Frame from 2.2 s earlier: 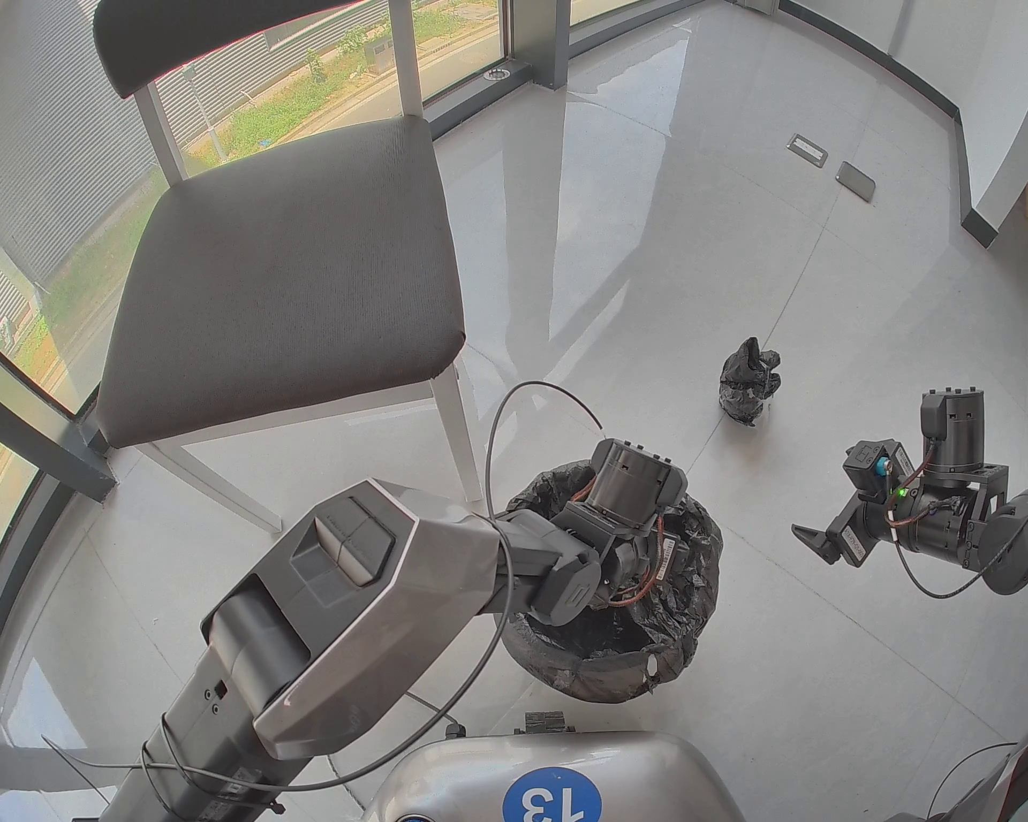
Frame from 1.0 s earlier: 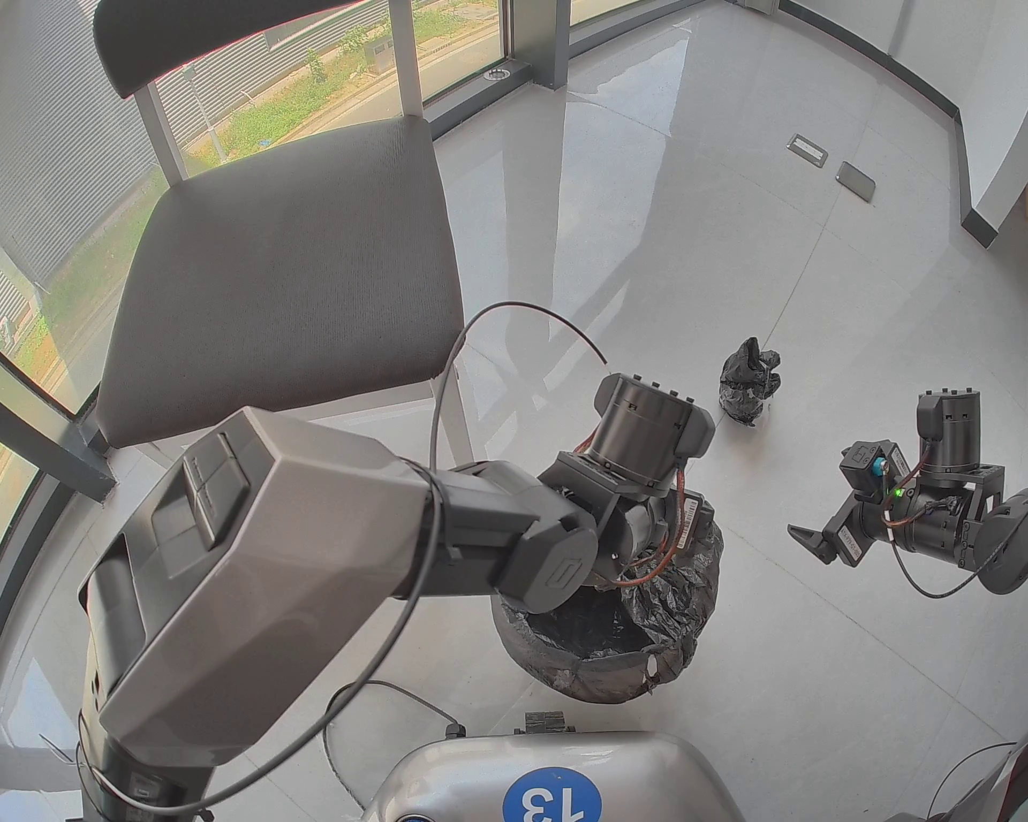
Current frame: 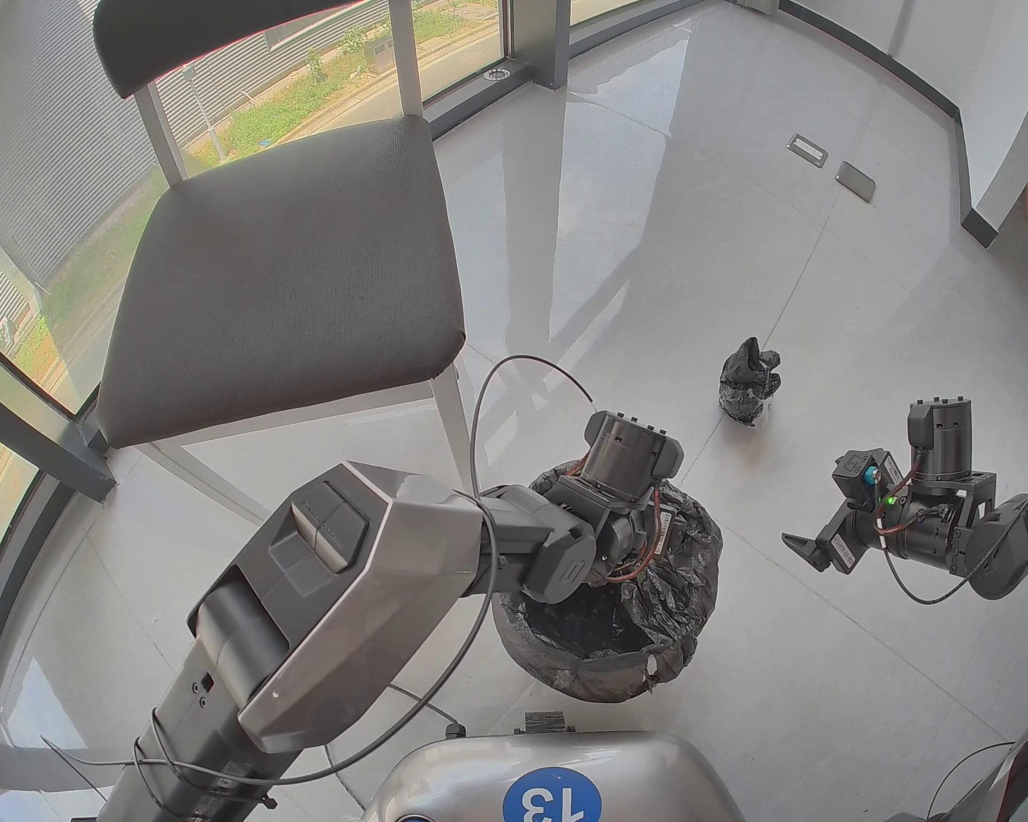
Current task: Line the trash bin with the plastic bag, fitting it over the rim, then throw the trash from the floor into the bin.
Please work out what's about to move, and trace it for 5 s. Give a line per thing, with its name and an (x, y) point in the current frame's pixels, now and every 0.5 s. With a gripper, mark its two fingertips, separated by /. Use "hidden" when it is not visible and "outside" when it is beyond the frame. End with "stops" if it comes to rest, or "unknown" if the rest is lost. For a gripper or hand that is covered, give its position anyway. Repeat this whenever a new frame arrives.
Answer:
black plastic bin liner: (609, 581) (609, 581) (606, 581) (604, 581) (604, 581) (604, 581) (604, 581) (604, 595) (606, 629) stops
crumpled black and white plastic trash: (747, 382) (747, 382) (747, 382) (747, 382) (747, 382) (747, 382) (747, 382) (750, 394) (757, 425) (758, 433) (758, 435)
robot's left gripper: (596, 499)/(674, 523) (594, 506)/(670, 530) (602, 475)/(687, 501) (567, 479)/(664, 512) (525, 425)/(636, 464) (488, 408)/(600, 445) (459, 415)/(573, 452) (427, 392)/(538, 425) (433, 408)/(545, 445) (436, 417)/(549, 456) (417, 431)/(529, 472)
robot's right gripper: (786, 537)/(838, 469) (786, 546)/(838, 477) (795, 552)/(847, 485) (829, 546)/(882, 485) (852, 519)/(905, 465) (838, 490)/(895, 454) (828, 469)/(883, 437) (808, 459)/(864, 430) (808, 461)/(863, 432) (805, 455)/(859, 427) (780, 447)/(833, 427)

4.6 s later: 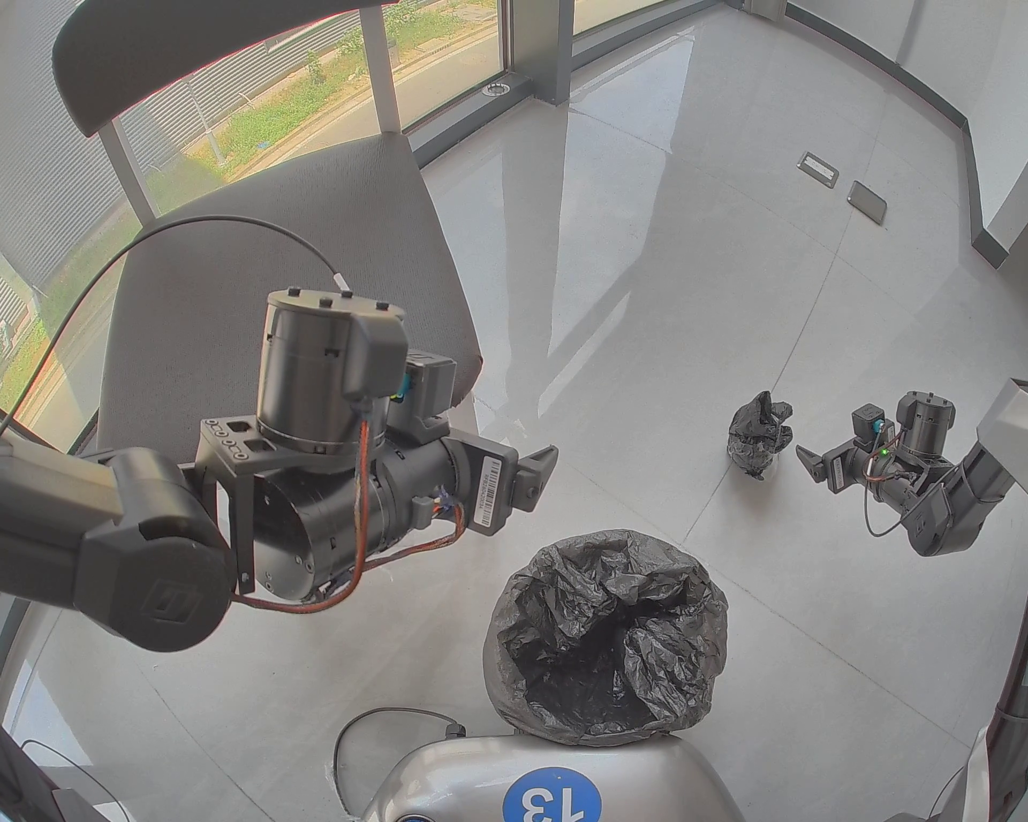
crumpled black and white plastic trash: (758, 435) (758, 435) (758, 435) (755, 443) (759, 441) (782, 411) (787, 408) (728, 507) (672, 630) (627, 694) (599, 671)
robot's left gripper: (435, 416)/(548, 456) (412, 433)/(524, 475) (413, 421)/(525, 465) (425, 402)/(534, 445) (426, 438)/(532, 485) (451, 502)/(556, 566) (431, 580)/(525, 649) (421, 581)/(512, 647) (427, 573)/(518, 637) (411, 545)/(505, 604) (355, 533)/(453, 592)
robot's right gripper: (802, 450)/(855, 422) (772, 450)/(826, 430) (763, 448)/(815, 426) (761, 446)/(773, 442) (768, 457)/(771, 456) (816, 406)/(819, 405) (826, 411)/(829, 409) (782, 520)/(784, 516) (717, 671)/(719, 665) (671, 717)/(673, 712) (635, 708)/(653, 671)

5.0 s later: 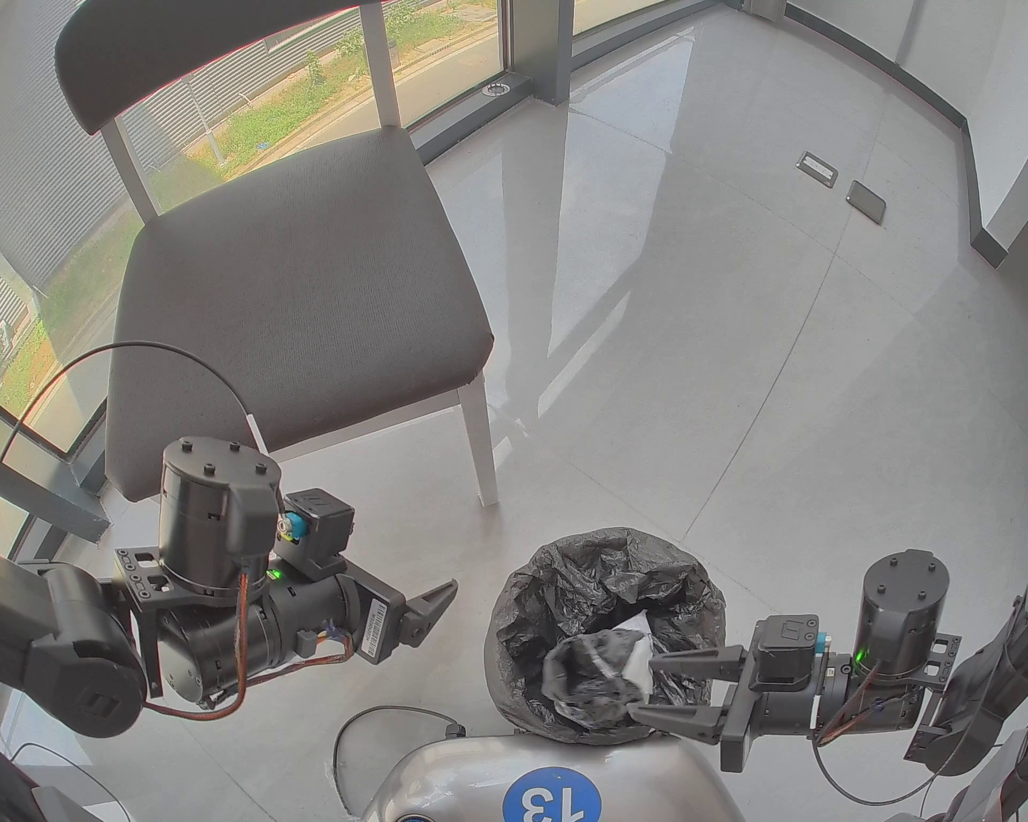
black plastic bin liner: (606, 637) (606, 637) (605, 637) (603, 637) (602, 636) (601, 636) (601, 636) (601, 636) (601, 636) (589, 635) (564, 636)
crumpled black and white plastic trash: (599, 671) (591, 666) (591, 666) (590, 666) (589, 665) (588, 665) (588, 665) (588, 665) (588, 665) (576, 665) (551, 668)
robot's left gripper: (355, 533)/(453, 592) (338, 527)/(436, 586) (293, 538)/(389, 601) (216, 523)/(314, 587) (139, 516)/(244, 566) (0, 537)/(75, 583) outside outside/(29, 708) (62, 683)/(136, 747) (68, 688)/(147, 735) (57, 689)/(133, 727)
robot's right gripper: (635, 708)/(653, 671) (617, 727)/(665, 642) (654, 651)/(710, 578) (749, 545)/(809, 486) (850, 555)/(910, 510) (935, 599)/(988, 546) (947, 732)/(1001, 671) (959, 719)/(1011, 676) (969, 695)/(1021, 655) stops

